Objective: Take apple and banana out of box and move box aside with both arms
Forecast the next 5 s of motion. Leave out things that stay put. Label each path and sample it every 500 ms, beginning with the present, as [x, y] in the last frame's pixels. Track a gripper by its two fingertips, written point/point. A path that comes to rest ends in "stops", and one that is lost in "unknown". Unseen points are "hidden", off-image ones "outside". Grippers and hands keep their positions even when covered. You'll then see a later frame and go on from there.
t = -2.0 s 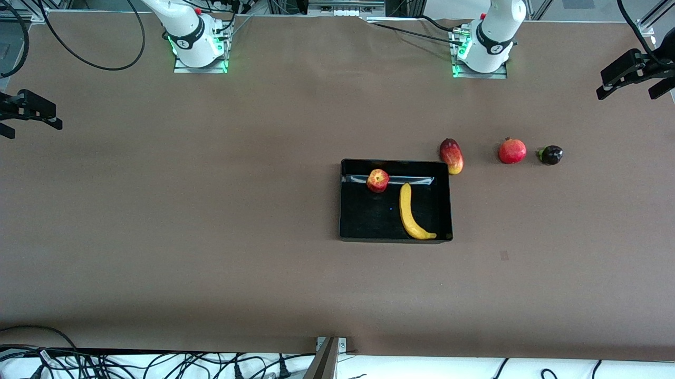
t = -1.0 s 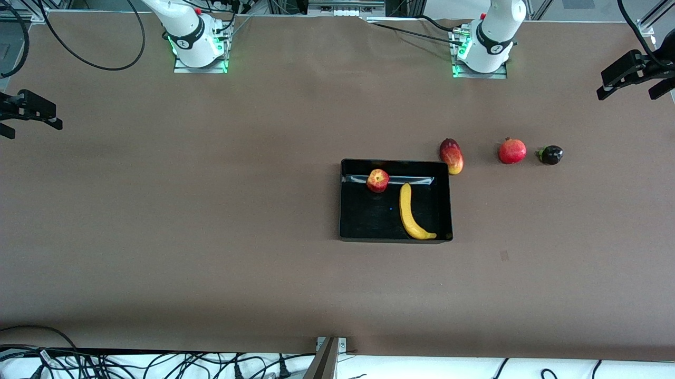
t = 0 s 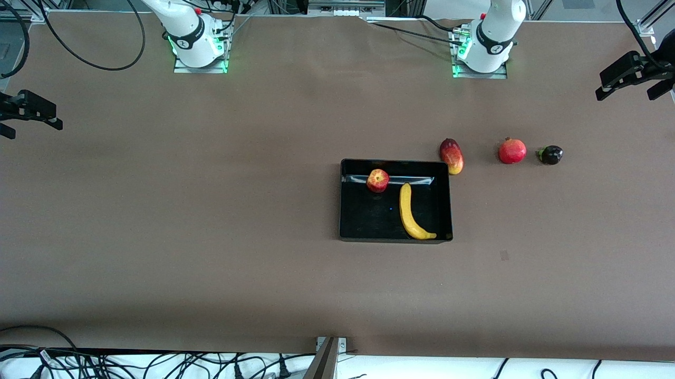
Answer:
red-yellow apple: [378, 180] [378, 180] [378, 180] [378, 180] [378, 180] hidden hidden [400, 182] [498, 206] [508, 230] [516, 244]
right gripper: [599, 100]/[597, 92] [550, 133]/[547, 124] [456, 187]/[453, 177] [399, 206]/[398, 194] [374, 201]/[376, 187] [370, 196]/[372, 181] [369, 192]/[371, 176] [384, 192]/[388, 175] [487, 217]/[486, 204] [496, 239]/[497, 227] [505, 252]/[506, 240]

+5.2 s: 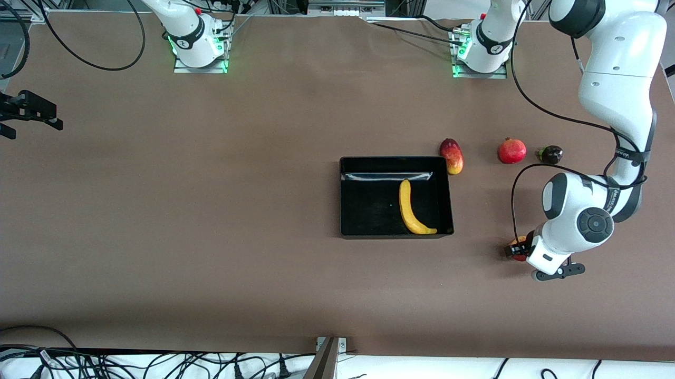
yellow banana: [411, 211] [411, 211] [411, 211] [411, 211] [411, 211] [410, 209] [408, 207] [430, 192] [507, 198] [557, 221] [563, 242]
right gripper: [509, 256]/[509, 244] [510, 250]/[508, 239] [475, 230]/[472, 220] [439, 220]/[438, 211] [412, 219]/[413, 209] [397, 217]/[399, 208] [396, 214]/[399, 207] [415, 202]/[416, 195] [490, 206]/[490, 198] [542, 225]/[542, 217] [550, 244]/[550, 235]

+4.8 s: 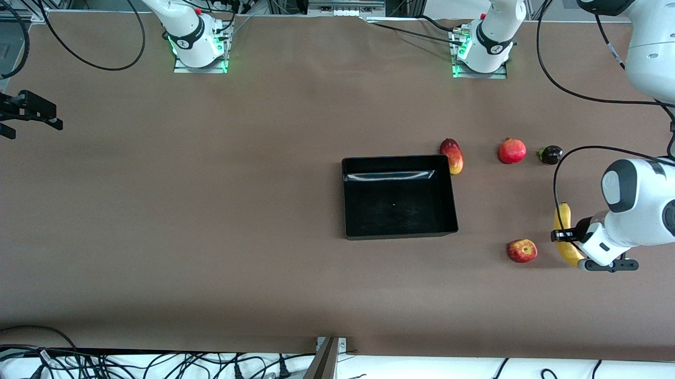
yellow banana: [566, 238] [558, 247] [560, 250] stops
black rectangular box: [400, 197] [400, 197] [400, 197] [400, 197] [400, 197] [400, 197] [400, 197] [399, 197] [393, 198] [356, 205] [292, 199]
left gripper: [61, 128]/[61, 121] [67, 128]/[67, 121] [86, 128]/[86, 120] [150, 139]/[151, 131] [237, 156]/[238, 147] [315, 168]/[317, 159] [351, 175]/[353, 167] [362, 181]/[364, 174] [343, 179]/[345, 173] [307, 180]/[310, 175] [241, 178]/[243, 173]
right gripper: [554, 240]/[554, 232] [546, 249]/[546, 240] [549, 251]/[549, 242] [563, 237]/[563, 228] [580, 216]/[581, 207] [596, 180]/[595, 170] [597, 133]/[595, 125] [598, 104]/[595, 96] [593, 98]/[590, 89] stops

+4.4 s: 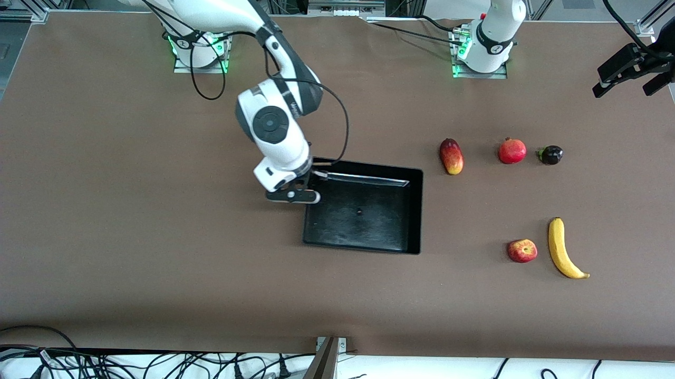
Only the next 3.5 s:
black rectangular box: [364, 206] [300, 199] [236, 193] [195, 188] stops
left gripper: [315, 180]/[319, 175] [249, 178]/[251, 173] [183, 177]/[184, 172] [142, 174]/[142, 169] [143, 171]/[144, 165] [141, 169]/[142, 163] [121, 165]/[121, 159] [99, 159]/[99, 152]

